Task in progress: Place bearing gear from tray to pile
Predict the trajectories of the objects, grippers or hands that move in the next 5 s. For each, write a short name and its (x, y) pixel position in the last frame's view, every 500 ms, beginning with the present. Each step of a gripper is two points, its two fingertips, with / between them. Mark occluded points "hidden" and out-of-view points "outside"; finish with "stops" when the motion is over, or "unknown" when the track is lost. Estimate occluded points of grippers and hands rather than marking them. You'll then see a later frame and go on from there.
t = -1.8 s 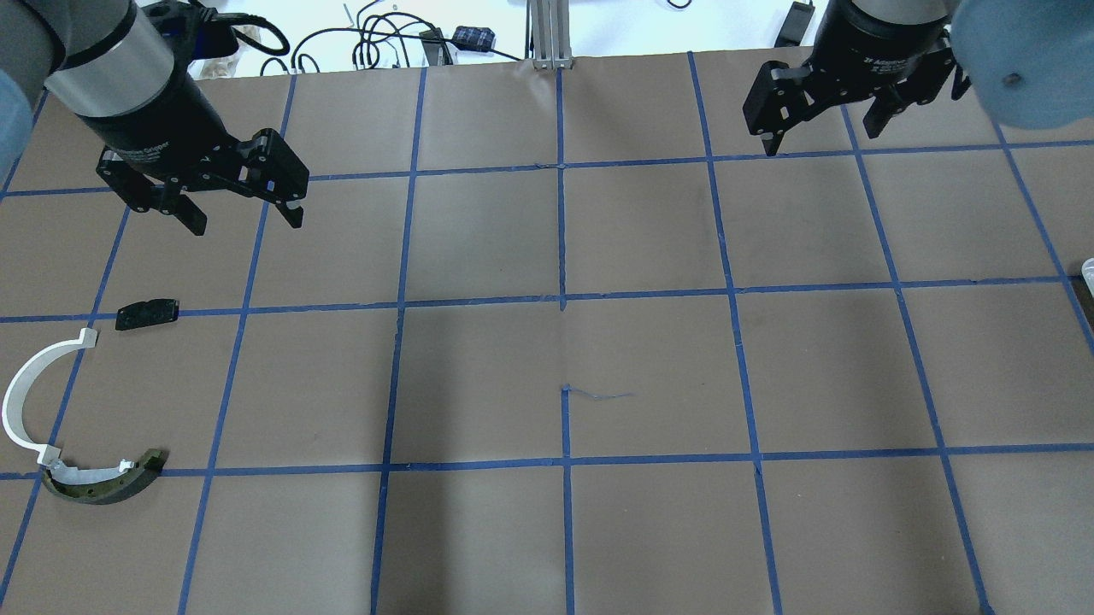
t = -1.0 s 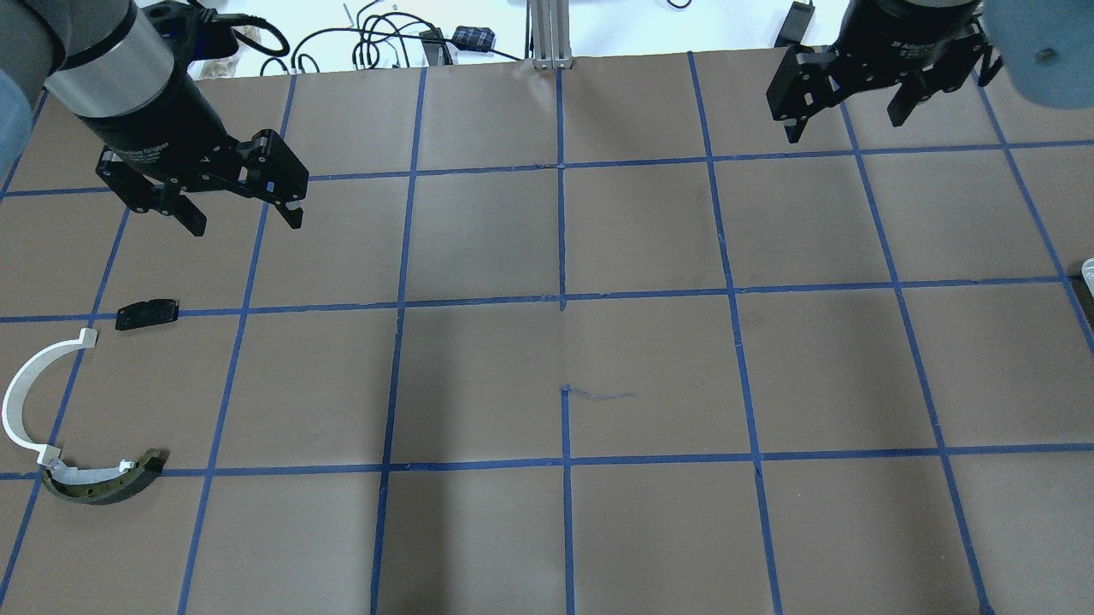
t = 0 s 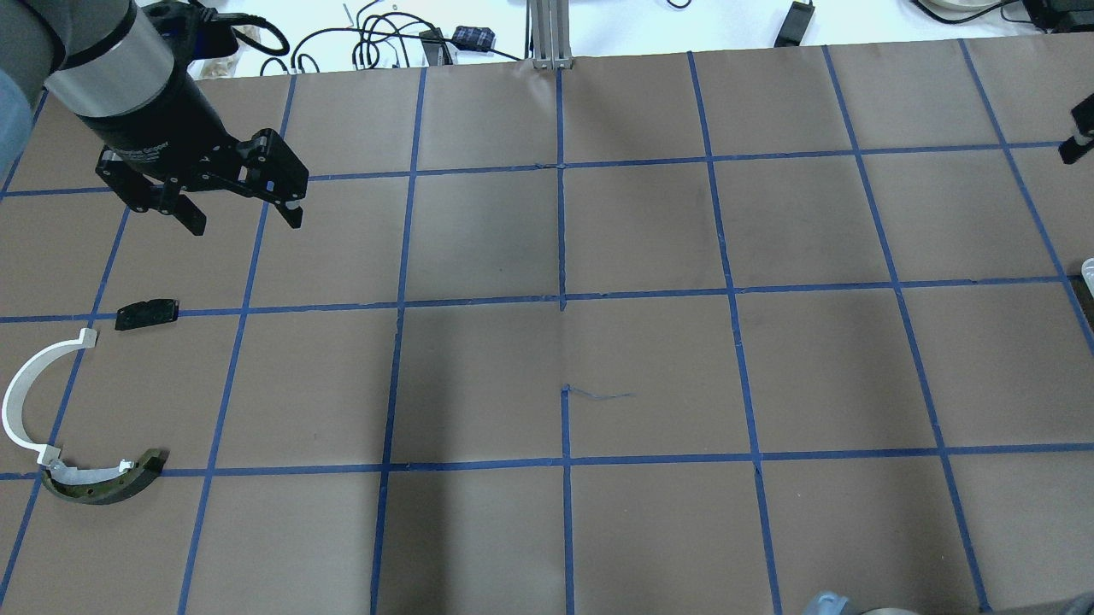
small black bearing gear: hidden hidden hidden hidden hidden hidden hidden hidden (978, 203) (840, 203) (617, 254)
robot's right gripper: (1083, 154)/outside outside outside outside outside outside outside outside outside (842, 191)/(859, 191) (595, 261)/(612, 263)

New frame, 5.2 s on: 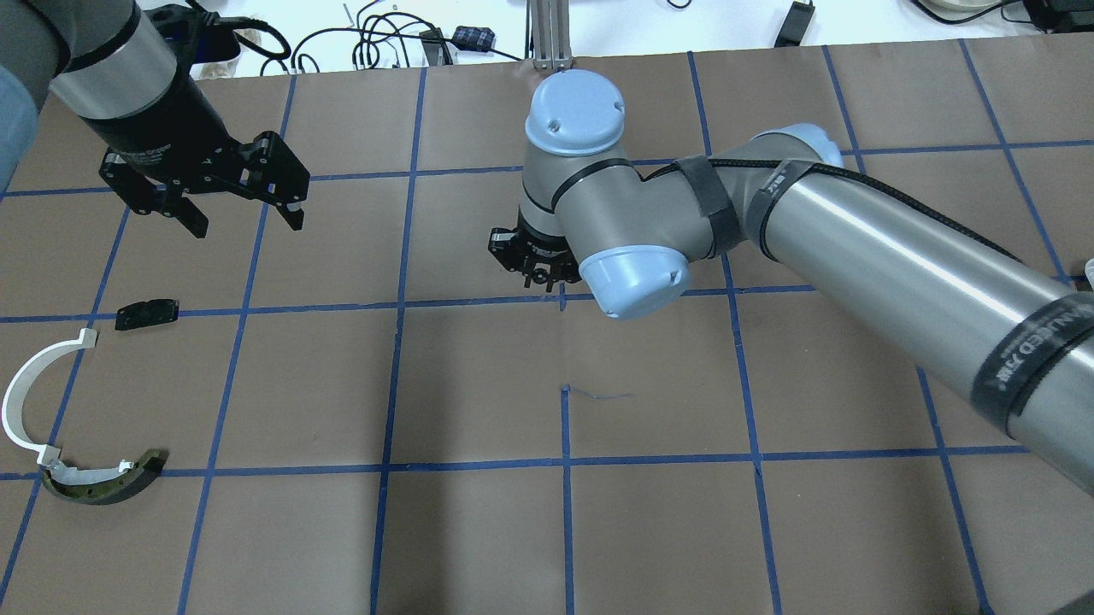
small black bearing gear: (538, 282) (545, 332) (547, 337) (548, 337) (549, 337) (549, 337) (549, 337) (549, 337) (538, 321) (457, 271) (260, 242)
robot's left gripper: (212, 231)/(299, 224) (218, 232)/(304, 224) (217, 229)/(301, 222) (341, 225)/(414, 224) (468, 274)/(533, 283) (506, 313)/(564, 327) (517, 331)/(571, 346) (531, 336)/(560, 344) (537, 329)/(553, 333) (464, 270)/(480, 273) (256, 237)/(271, 240)
robot's right gripper: (541, 286)/(558, 289) (520, 326)/(551, 332) (597, 251)/(661, 261) (910, 199)/(980, 196) outside outside outside outside outside outside outside

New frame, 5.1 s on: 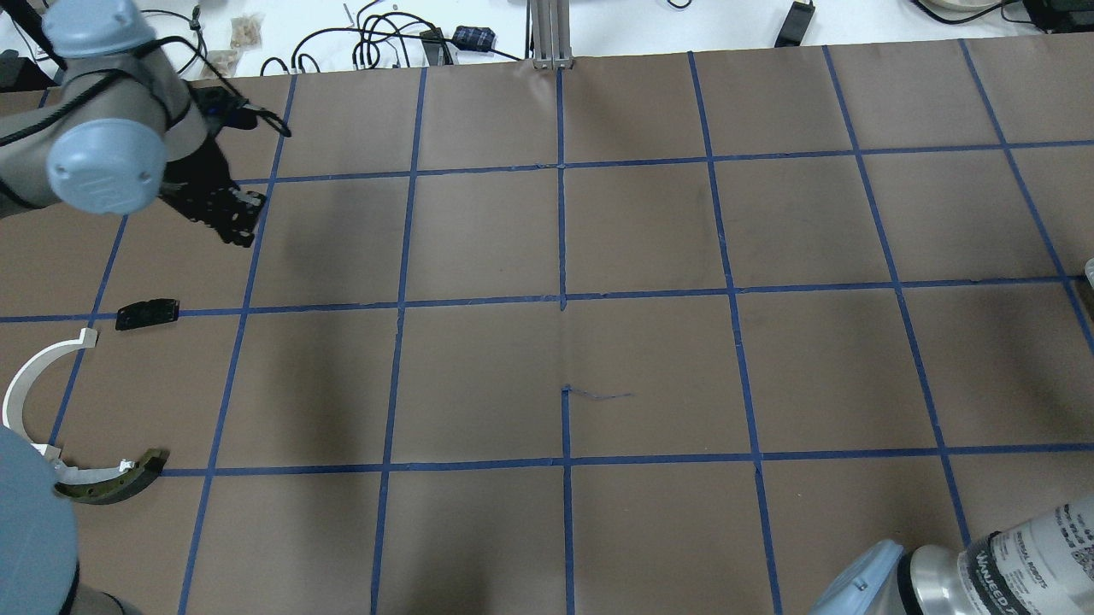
small black bearing gear: (236, 241) (90, 324) (85, 345) (94, 361) (103, 373) (108, 378) (110, 378) (111, 378) (111, 378) hidden hidden
small black bearing gear: hidden hidden hidden hidden (664, 211) (548, 278) (522, 309) (508, 326) stops
robot's left gripper: (232, 241)/(248, 245) (80, 323)/(95, 324) (82, 361)/(95, 361) (95, 369)/(108, 369) (100, 374)/(114, 374) (99, 378)/(122, 378) (78, 335)/(132, 338) (132, 257)/(187, 266) (286, 234)/(345, 242) (442, 255)/(502, 265) (488, 290)/(546, 301)
robot's right gripper: outside outside (1059, 175)/(1077, 172) (855, 151)/(872, 151) (647, 206)/(663, 209) (527, 287)/(543, 291) (510, 311)/(525, 315) (535, 278)/(588, 290) (697, 178)/(771, 183) (831, 136)/(916, 134) (816, 149)/(916, 149)

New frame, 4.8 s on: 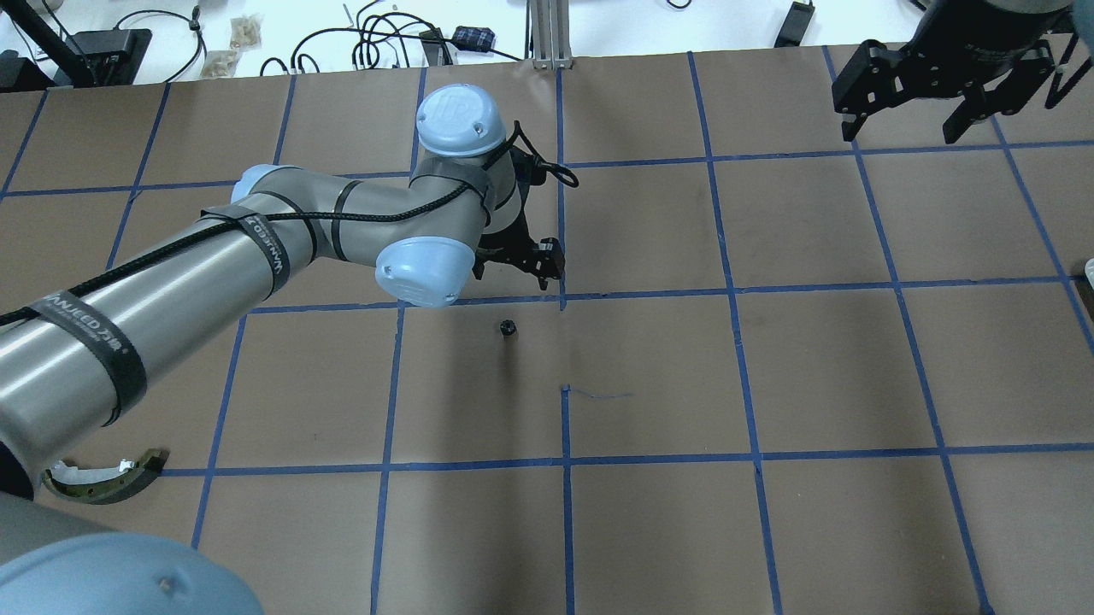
small black bearing gear: (508, 326) (508, 326) (508, 326) (508, 326) (506, 326) (459, 289) (346, 269) (199, 283) (128, 324) (111, 354) (111, 363)
robot's left gripper: (483, 275)/(542, 284) (486, 303)/(543, 315) (479, 320)/(533, 333) (486, 325)/(523, 334) (498, 327)/(514, 331) (473, 301)/(488, 304) (310, 232)/(326, 232) (159, 264)/(174, 264) (128, 327)/(143, 328) (107, 355)/(122, 356) (105, 366)/(119, 366)
robot's right gripper: (849, 134)/(944, 134) (770, 179)/(869, 174) (808, 157)/(908, 156) (812, 160)/(910, 160) (810, 163)/(909, 162) (789, 138)/(883, 135) (782, 135)/(877, 129) (784, 154)/(878, 147) (778, 174)/(871, 168) stops

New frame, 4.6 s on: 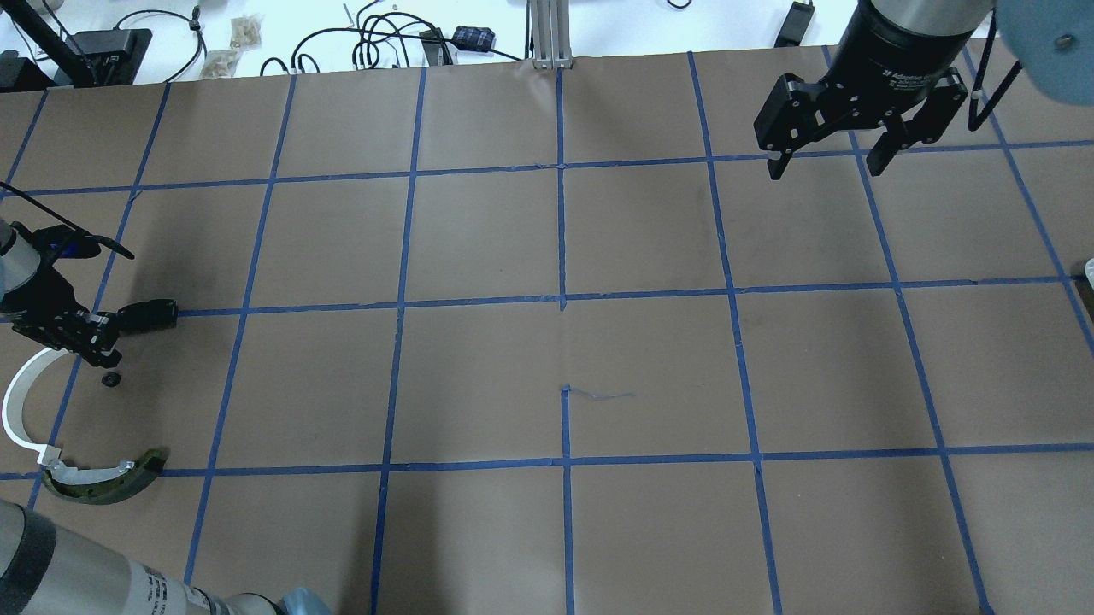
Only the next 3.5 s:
small black bearing gear: (106, 360) (113, 364) (120, 368) stops
robot's left gripper: (103, 361)/(118, 361) (107, 367)/(122, 367) (110, 369)/(125, 369) (88, 366)/(139, 366) (82, 303)/(139, 305) (125, 210)/(194, 214) (173, 198)/(255, 199) (230, 225)/(314, 221)

